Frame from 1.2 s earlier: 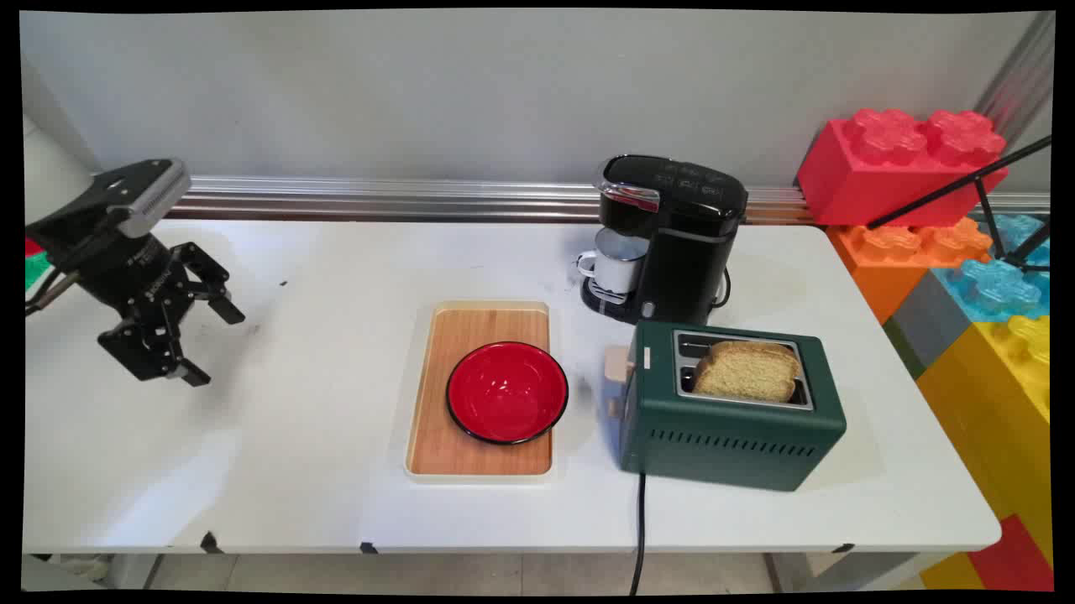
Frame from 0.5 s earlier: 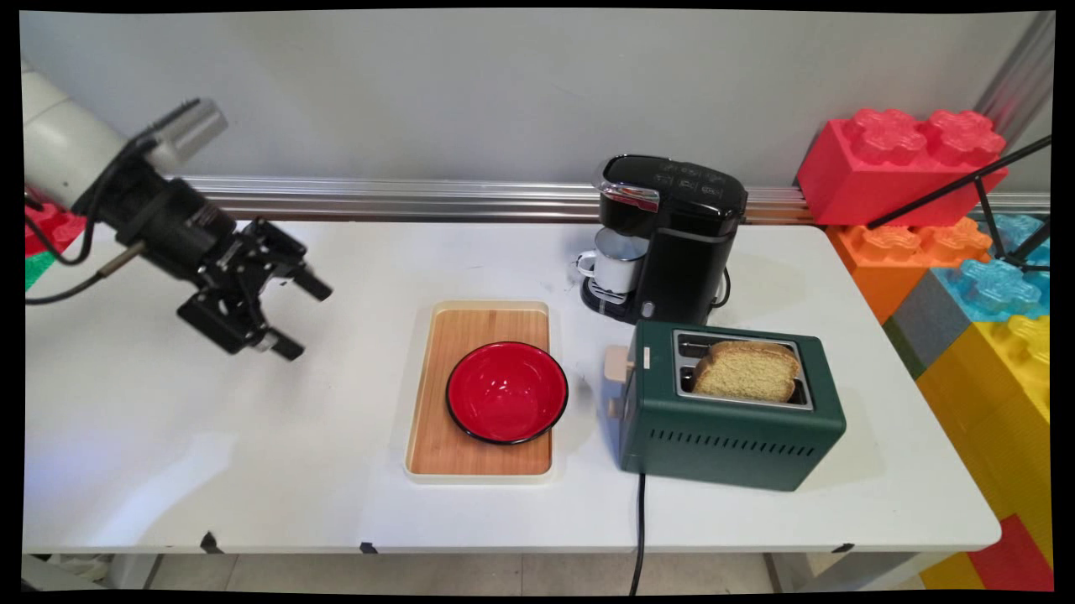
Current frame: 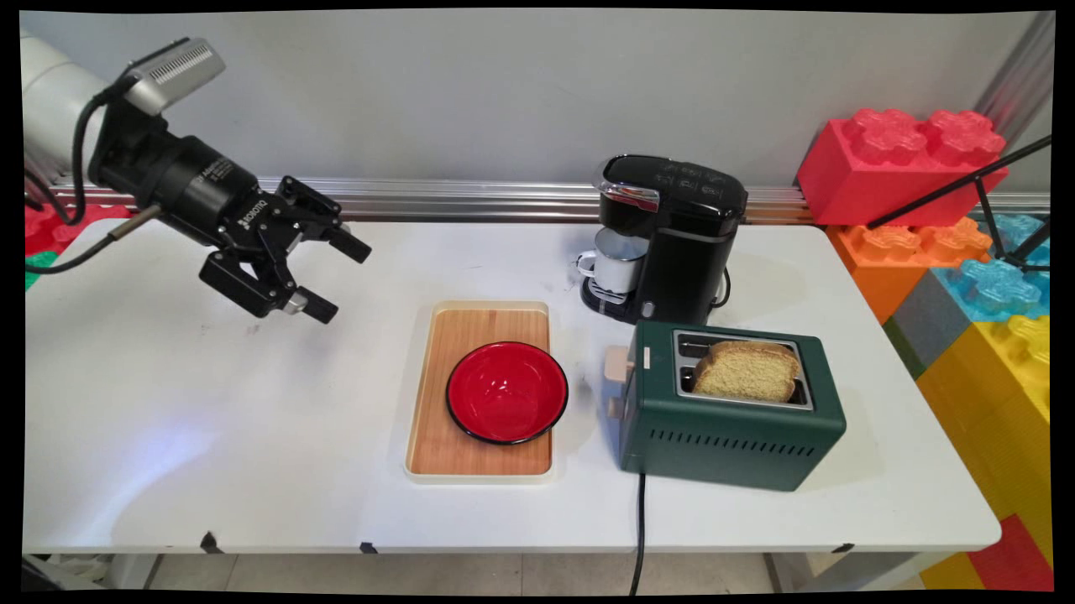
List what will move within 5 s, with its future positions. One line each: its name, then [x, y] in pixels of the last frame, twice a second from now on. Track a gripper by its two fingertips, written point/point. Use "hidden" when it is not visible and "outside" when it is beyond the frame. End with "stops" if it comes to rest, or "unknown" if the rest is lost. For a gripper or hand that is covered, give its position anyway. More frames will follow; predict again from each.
beige toaster lever: [616, 364] [616, 364] [616, 364] [616, 364] [616, 364] [616, 364] [616, 364] [615, 371] [614, 380] [612, 390] [611, 398]
slice of bread: [746, 376] [746, 376] [746, 376] [746, 376] [746, 376] [746, 376] [746, 376] [745, 380] [743, 387] [740, 395] [740, 402]
robot gripper: [366, 255]/[331, 315] [388, 265]/[366, 302] [412, 279]/[405, 289] [479, 300]/[472, 310] [559, 324]/[554, 334] [588, 335]/[583, 344] [616, 346]/[611, 354] [622, 354]/[617, 363] [622, 362]/[617, 372] [620, 372]/[614, 382] [618, 379]/[613, 389]

